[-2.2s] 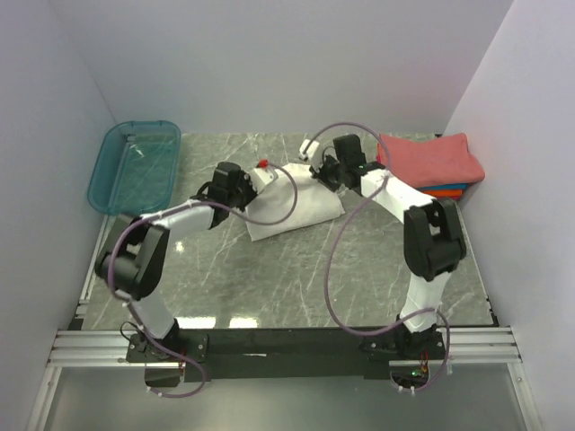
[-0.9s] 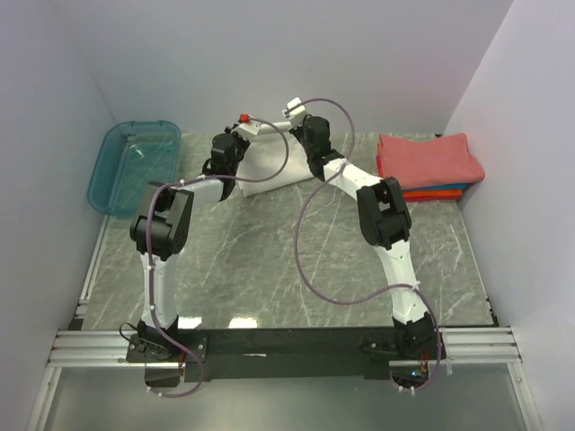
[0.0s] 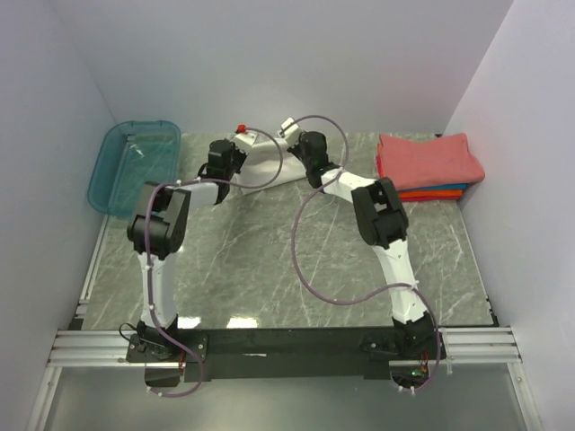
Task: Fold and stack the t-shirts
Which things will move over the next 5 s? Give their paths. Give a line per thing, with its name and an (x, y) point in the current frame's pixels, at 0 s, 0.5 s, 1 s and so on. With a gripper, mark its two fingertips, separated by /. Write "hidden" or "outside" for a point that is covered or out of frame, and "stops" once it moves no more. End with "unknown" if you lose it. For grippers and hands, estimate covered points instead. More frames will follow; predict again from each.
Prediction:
white t-shirt: (270, 165) (279, 169) (286, 207) (293, 231) (288, 225) (285, 221) (283, 217) (280, 215) stops
robot's left gripper: (237, 150)/(237, 150) (250, 178)/(250, 178) (271, 248)/(271, 248) (286, 295)/(286, 295) (250, 227)/(250, 227) (239, 209)/(239, 209) (238, 209)/(238, 209) (227, 211)/(236, 209) (204, 207)/(227, 198) (237, 228)/(251, 223) (272, 228)/(280, 226)
robot's right gripper: (306, 142)/(306, 142) (322, 165)/(322, 165) (345, 246)/(345, 246) (358, 275)/(358, 275) (324, 201)/(324, 201) (301, 183)/(301, 183) (299, 177)/(299, 177) (292, 177)/(295, 171) (301, 166)/(317, 154) (317, 198)/(320, 197) (314, 194)/(323, 190)

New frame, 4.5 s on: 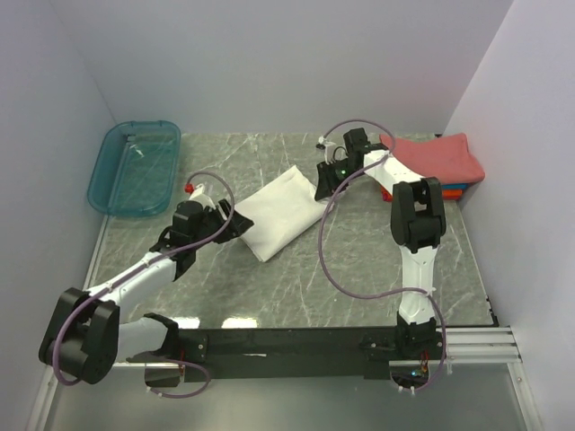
robot's left gripper: (239, 227)/(252, 222) (273, 227)/(281, 224) (274, 231)/(282, 229) (274, 234)/(283, 232) (272, 238)/(281, 237) (256, 218)/(268, 216) (242, 214)/(244, 212) (233, 213)/(236, 212) (182, 173)/(208, 163) (166, 200)/(197, 197) (170, 205)/(200, 203)
robot's right gripper: (316, 199)/(319, 197) (314, 193)/(323, 190) (303, 182)/(305, 181) (287, 188)/(287, 188) (302, 165)/(303, 166) (308, 172)/(313, 169) (302, 210)/(302, 210) (320, 212)/(321, 212) (331, 187)/(346, 180) (309, 186)/(323, 180) (302, 200)/(315, 196)

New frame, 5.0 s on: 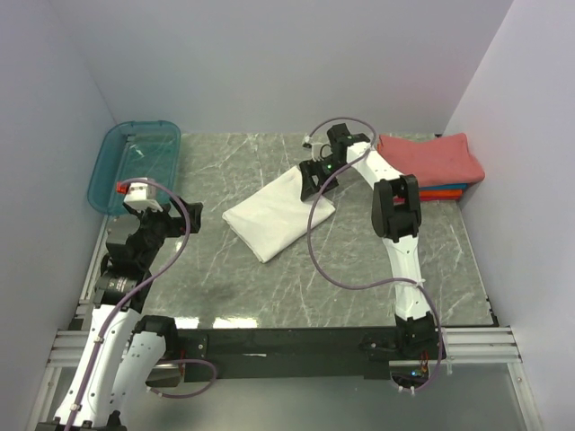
white t-shirt: (279, 214) (272, 218) (275, 215) (316, 182) (343, 171) (368, 161) (380, 159) (387, 154) (394, 145) (399, 141) (404, 139)
robot's right gripper: (301, 200)/(314, 196) (298, 207)/(305, 206) (304, 206)/(304, 206) (341, 158)/(341, 158) (366, 145)/(366, 145) (386, 137)/(386, 137) (396, 137)/(396, 137) (405, 130)/(405, 130) (413, 124)/(413, 124) (418, 118)/(418, 118) (428, 116)/(428, 116)

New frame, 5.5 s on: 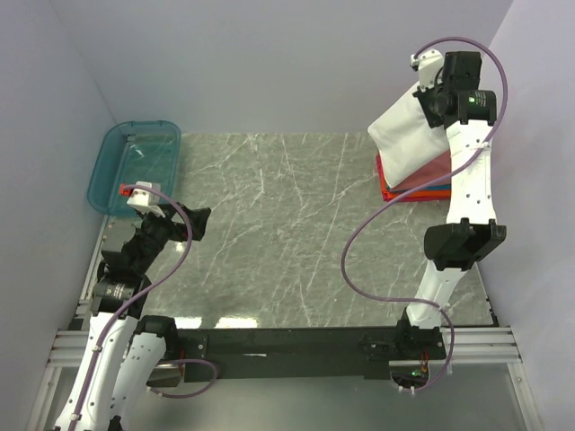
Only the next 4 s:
white t-shirt: (409, 137) (419, 144) (424, 148) (426, 153) (430, 157) (437, 159) stops
robot's left gripper: (180, 204)/(209, 208) (181, 204)/(209, 208) (181, 204)/(210, 208) (182, 204)/(210, 207) (182, 204)/(211, 208) (183, 204)/(211, 208) (183, 205)/(212, 207) (177, 201)/(206, 199) (168, 206)/(198, 204)
robot's right gripper: (435, 115)/(435, 115) (445, 124)/(445, 124) (456, 126)/(456, 126) (462, 130)/(462, 130) (454, 135)/(471, 127) (437, 131)/(456, 122) (394, 167)/(413, 159) (404, 178)/(436, 178) (418, 185)/(449, 193)

